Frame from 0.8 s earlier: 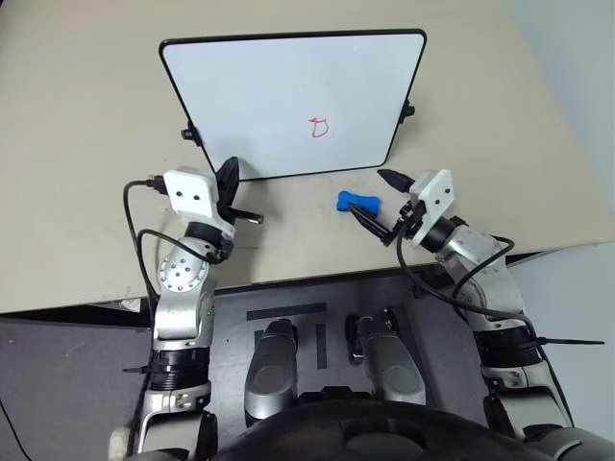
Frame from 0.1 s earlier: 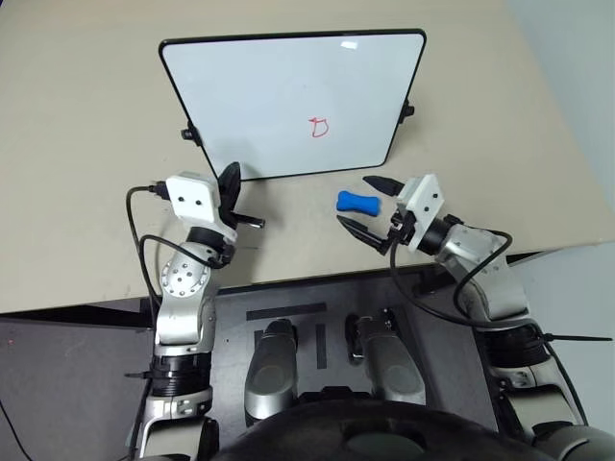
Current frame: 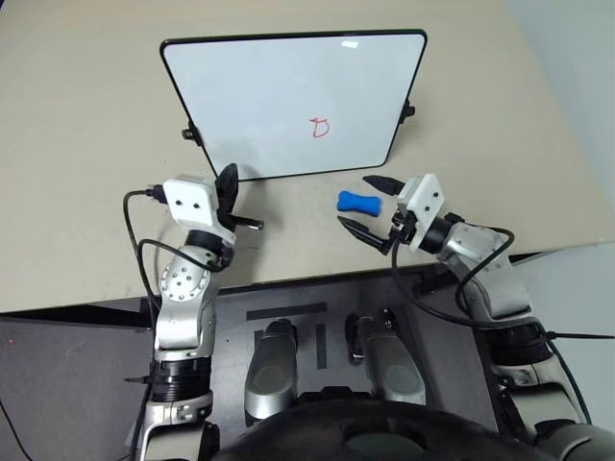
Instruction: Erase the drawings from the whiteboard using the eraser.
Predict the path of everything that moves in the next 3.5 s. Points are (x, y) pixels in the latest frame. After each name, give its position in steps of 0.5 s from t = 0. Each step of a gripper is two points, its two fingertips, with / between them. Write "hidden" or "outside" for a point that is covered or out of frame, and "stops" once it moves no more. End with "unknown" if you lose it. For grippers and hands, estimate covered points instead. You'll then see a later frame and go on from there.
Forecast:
blue bone-shaped eraser: (358, 204) (358, 204) (349, 186) (339, 168) (322, 147) stops
right gripper: (337, 216)/(362, 178) (336, 239)/(356, 198) (332, 211)/(345, 182) (327, 182)/(335, 167) (314, 155)/(317, 149) stops

